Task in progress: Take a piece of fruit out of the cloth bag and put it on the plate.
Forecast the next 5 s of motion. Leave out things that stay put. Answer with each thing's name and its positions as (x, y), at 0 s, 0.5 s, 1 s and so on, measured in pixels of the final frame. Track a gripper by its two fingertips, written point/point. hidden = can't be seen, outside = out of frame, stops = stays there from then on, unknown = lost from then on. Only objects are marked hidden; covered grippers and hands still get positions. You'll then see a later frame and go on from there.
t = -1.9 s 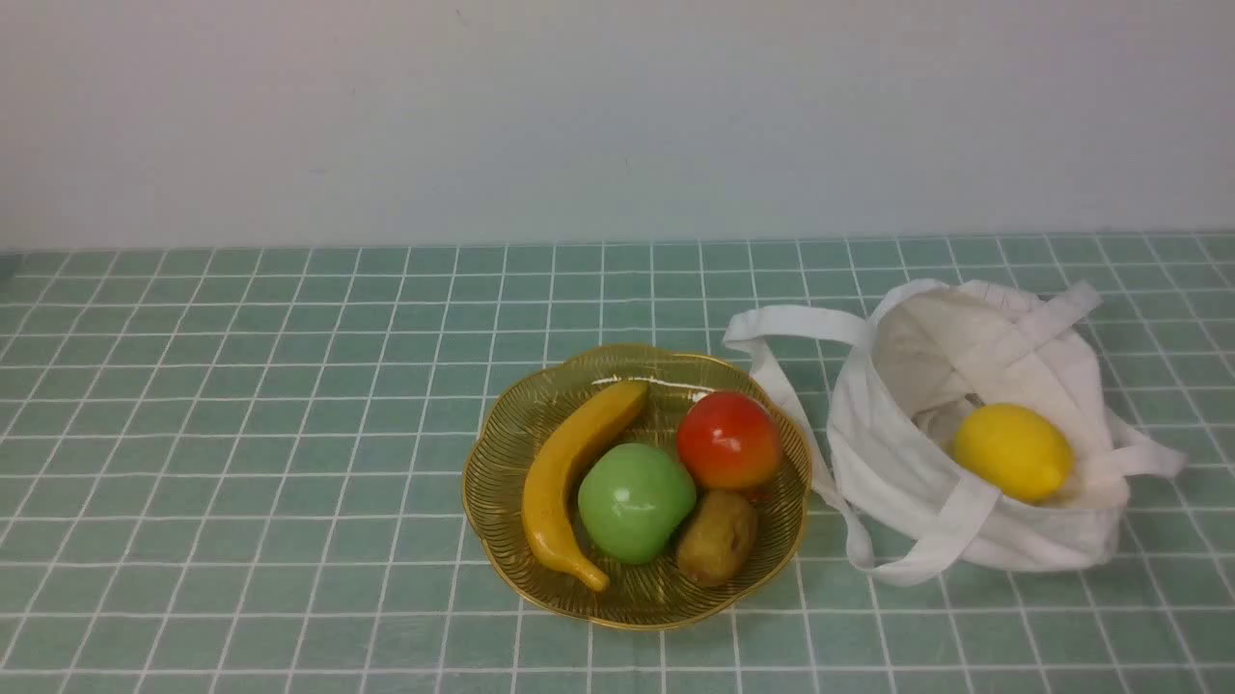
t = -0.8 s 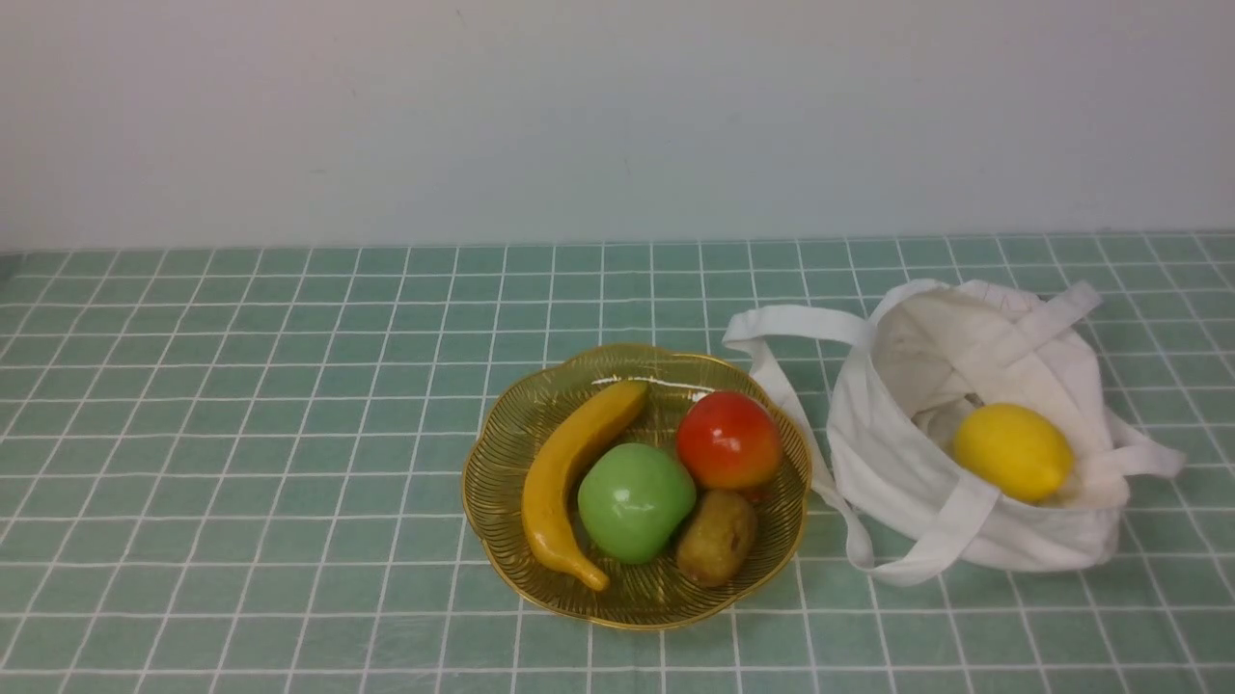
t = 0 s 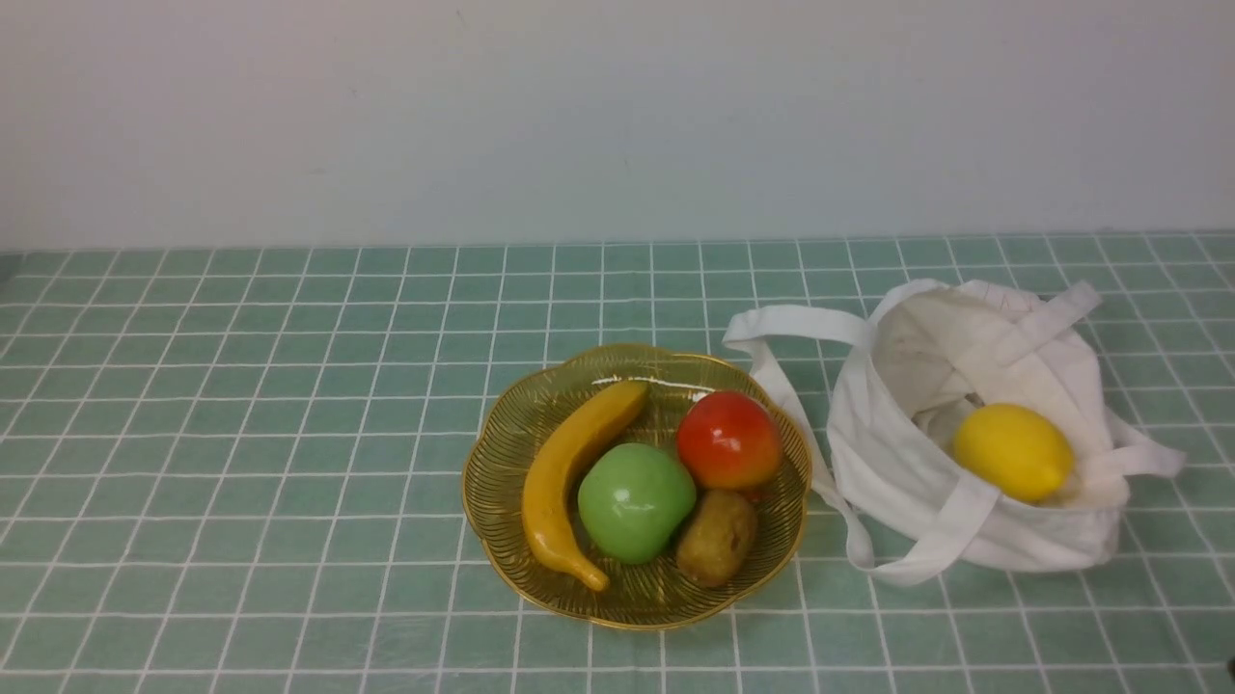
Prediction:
yellow lemon: (1013, 453) (1013, 453) (1013, 453) (1013, 453) (1013, 453) (1010, 453) (1058, 357) (1119, 236) (695, 301) (602, 370) (670, 401)
robot's right gripper: outside outside (1177, 508)/(1178, 508) (1062, 441)/(1088, 442) (988, 429)/(1087, 426) (979, 463)/(1060, 460) (1013, 431)/(1101, 426) (1117, 245)/(1229, 251) (695, 320)/(772, 304) (584, 402)/(662, 376) (588, 391)/(672, 363)

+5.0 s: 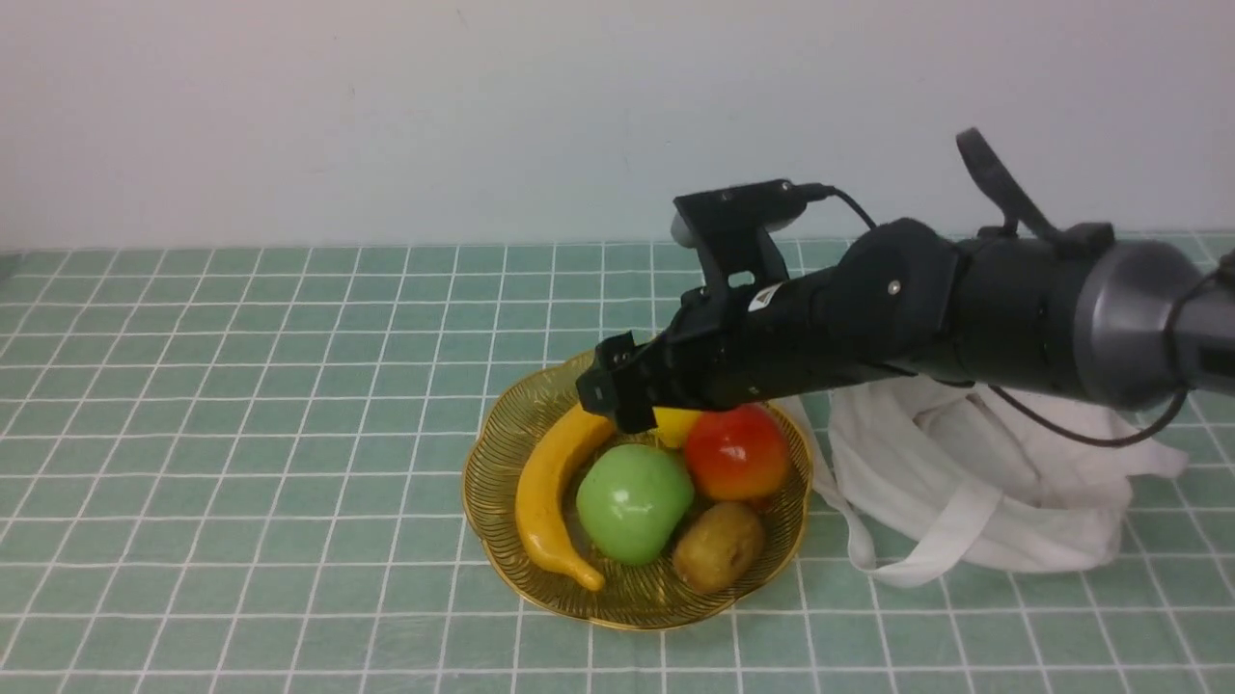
robot's right gripper: (588, 391)/(672, 363) (907, 247)/(914, 246) outside outside outside outside outside outside outside stops

